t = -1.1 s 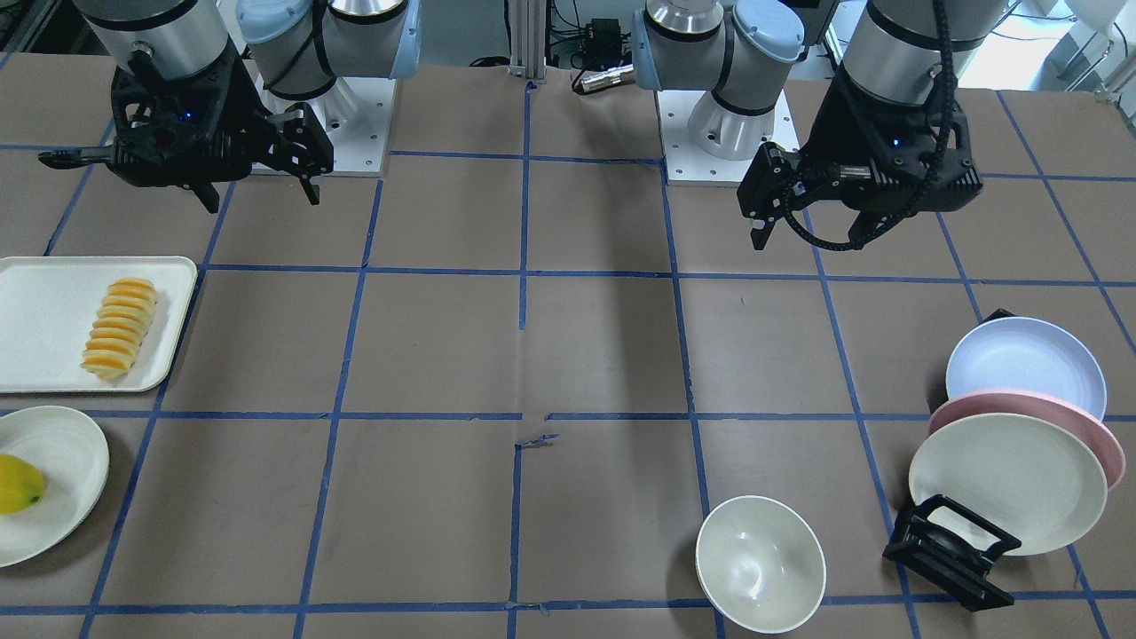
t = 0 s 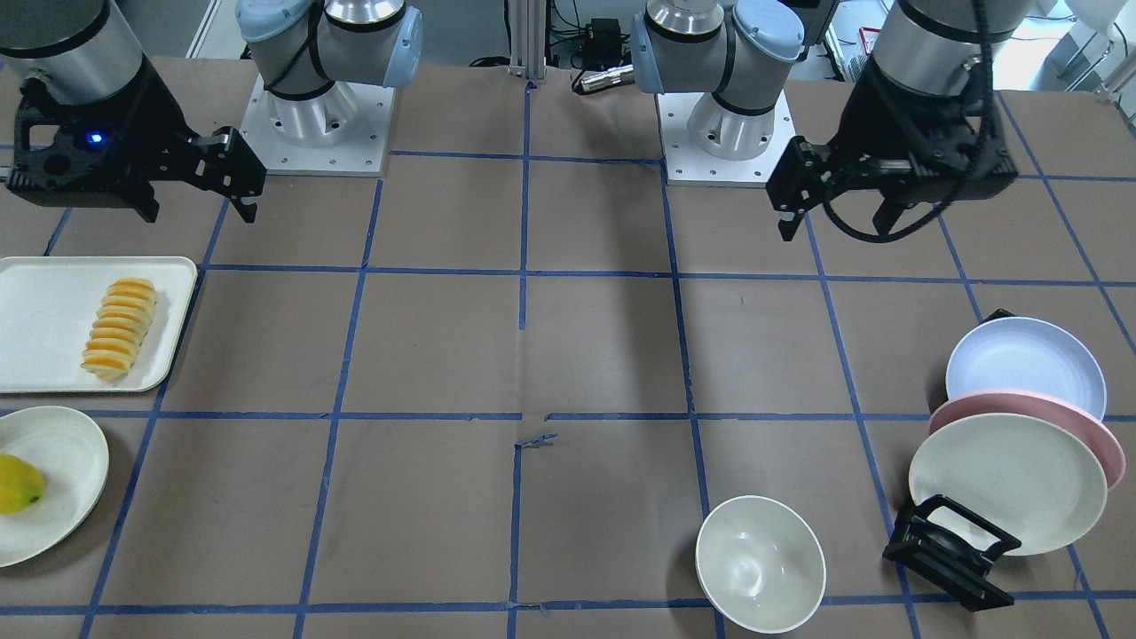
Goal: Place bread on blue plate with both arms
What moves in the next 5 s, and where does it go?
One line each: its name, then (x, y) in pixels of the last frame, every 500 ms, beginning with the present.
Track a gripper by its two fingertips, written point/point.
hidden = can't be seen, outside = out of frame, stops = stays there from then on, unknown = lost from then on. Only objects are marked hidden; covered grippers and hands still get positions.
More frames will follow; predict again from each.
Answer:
sliced yellow bread loaf: (119, 328) (119, 328) (119, 328) (119, 328) (119, 328) (119, 328) (118, 328) (115, 323) (111, 318) (112, 314) (159, 312)
blue plate: (1026, 376) (1026, 376) (1026, 376) (1026, 376) (1026, 376) (1026, 376) (1023, 369) (1007, 320) (990, 270) (957, 232) (762, 305)
robot's left gripper: (874, 231)/(788, 236) (1015, 223)/(966, 258) (1087, 255)/(1060, 296) (1087, 299)/(1063, 340) (1081, 319)/(1059, 356) (1071, 335)/(1060, 350) (1067, 344)/(1067, 344) (1085, 330)/(1085, 330) (1103, 259)/(1103, 259) (1011, 184)/(1011, 184) (809, 261)/(809, 261)
robot's right gripper: (253, 216)/(163, 216) (172, 230)/(85, 217) (121, 266)/(42, 255) (104, 297)/(31, 289) (102, 324)/(35, 316) (121, 337)/(57, 329) (139, 339)/(79, 332) (133, 337)/(96, 333) (107, 329)/(96, 328) (109, 321)/(102, 320) (135, 315)/(127, 314)

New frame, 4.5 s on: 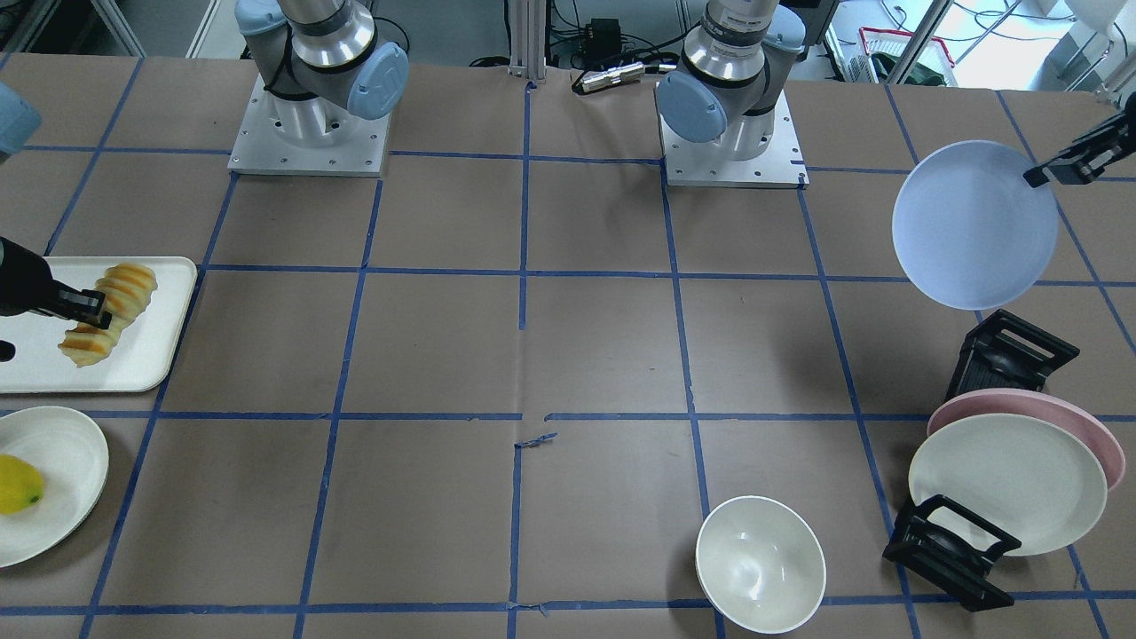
sliced yellow bread loaf: (108, 314) (155, 312) (203, 311) (276, 321) (354, 332) (433, 342) (501, 353) (507, 366) (511, 376) stops
blue plate: (974, 225) (779, 298) (592, 368) (540, 373) (522, 375) stops
robot's left gripper: (1024, 184)/(1024, 184) (826, 254)/(826, 254) (663, 334)/(663, 334) (597, 353)/(597, 353) (610, 353)/(595, 357) (717, 345)/(655, 355) (832, 255)/(753, 255) (812, 223)/(729, 214) (823, 223)/(735, 216) stops
robot's right gripper: (108, 322)/(101, 321) (131, 315)/(124, 314) (201, 318)/(193, 317) (277, 321)/(269, 321) (351, 346)/(343, 346) (436, 359)/(428, 358) (508, 353)/(501, 353) (529, 372)/(521, 372) (554, 370)/(500, 364) (535, 359)/(468, 351) (410, 295)/(336, 278)

